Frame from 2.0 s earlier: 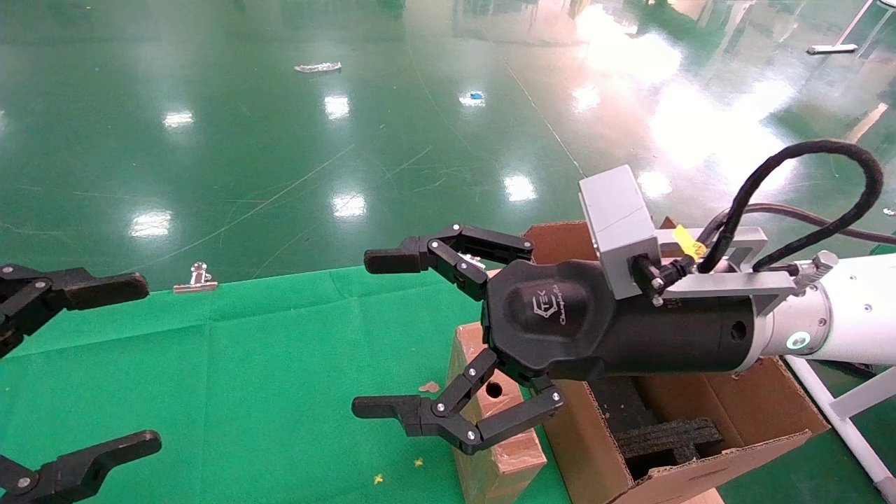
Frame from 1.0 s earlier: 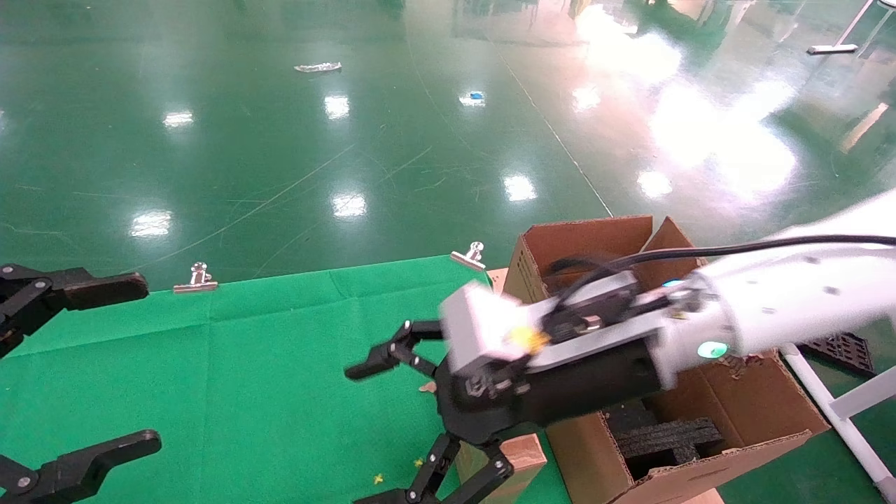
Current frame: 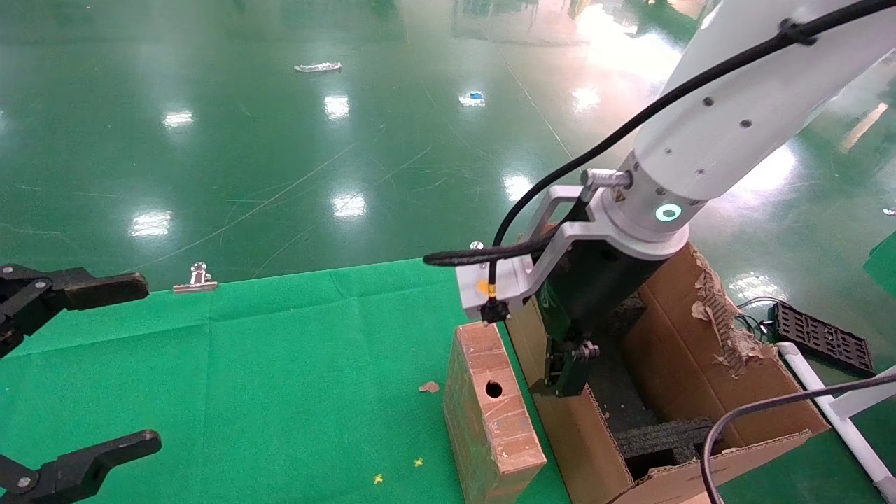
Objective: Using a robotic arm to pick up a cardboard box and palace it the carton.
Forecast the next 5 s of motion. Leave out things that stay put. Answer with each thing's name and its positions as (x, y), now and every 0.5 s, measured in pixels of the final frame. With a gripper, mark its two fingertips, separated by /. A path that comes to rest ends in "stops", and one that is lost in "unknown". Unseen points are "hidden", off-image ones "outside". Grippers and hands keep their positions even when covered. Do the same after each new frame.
small brown cardboard box: (491, 416) (491, 416) (491, 416) (491, 416) (491, 416) (496, 415) (498, 417) (500, 251) (642, 218) (707, 254) (699, 307)
robot's left gripper: outside/(32, 354) outside/(32, 354) outside/(32, 354) outside/(32, 354) outside/(32, 354) outside/(34, 355) (54, 490)/(48, 364) (74, 447)/(70, 388) (78, 423)/(77, 408) (78, 419)/(78, 411) (77, 434)/(74, 398)
robot's right gripper: (521, 394)/(503, 327) (521, 424)/(501, 356) (505, 431)/(505, 363) (486, 429)/(518, 380) (478, 439)/(512, 394) (485, 447)/(517, 402) (497, 445)/(519, 413) (504, 296)/(514, 285) (661, 192)/(671, 187) (707, 281)/(717, 278) (711, 331)/(721, 329)

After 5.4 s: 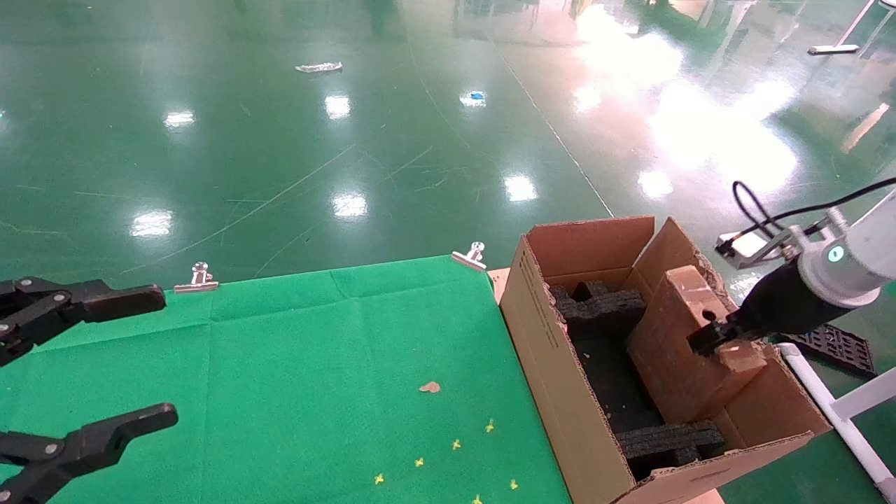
small brown cardboard box: (692, 349) (685, 352) (679, 356) (665, 364) (646, 377) stops
robot's left gripper: (68, 465)/(62, 377) (46, 502)/(40, 359) outside/(32, 354) stops
robot's right gripper: (700, 353)/(710, 350) (676, 366)/(685, 363) (675, 370)/(685, 367) (676, 371)/(694, 364) (665, 342)/(698, 330) (660, 232)/(702, 216) (628, 209)/(668, 189) (516, 252)/(544, 224) (434, 294)/(455, 251) (385, 341)/(398, 270) (373, 408)/(377, 294)

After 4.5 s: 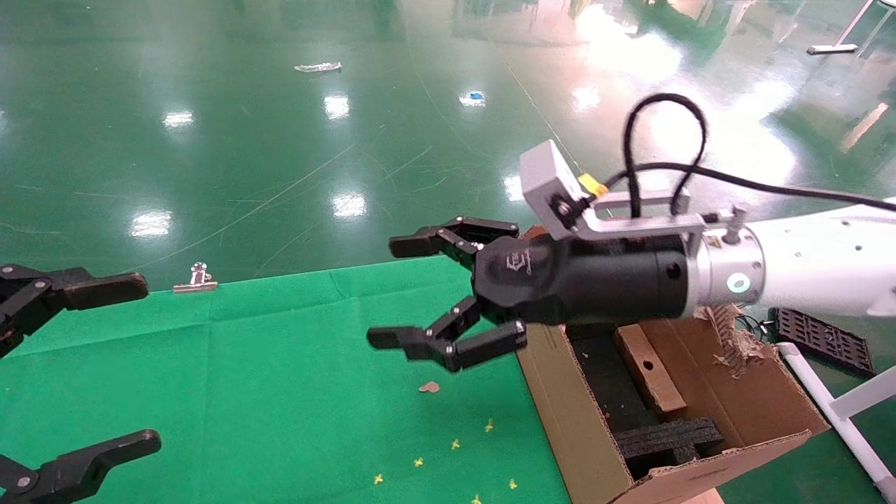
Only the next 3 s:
robot's right gripper: (385, 341)/(398, 270) (373, 408)/(377, 294) stops

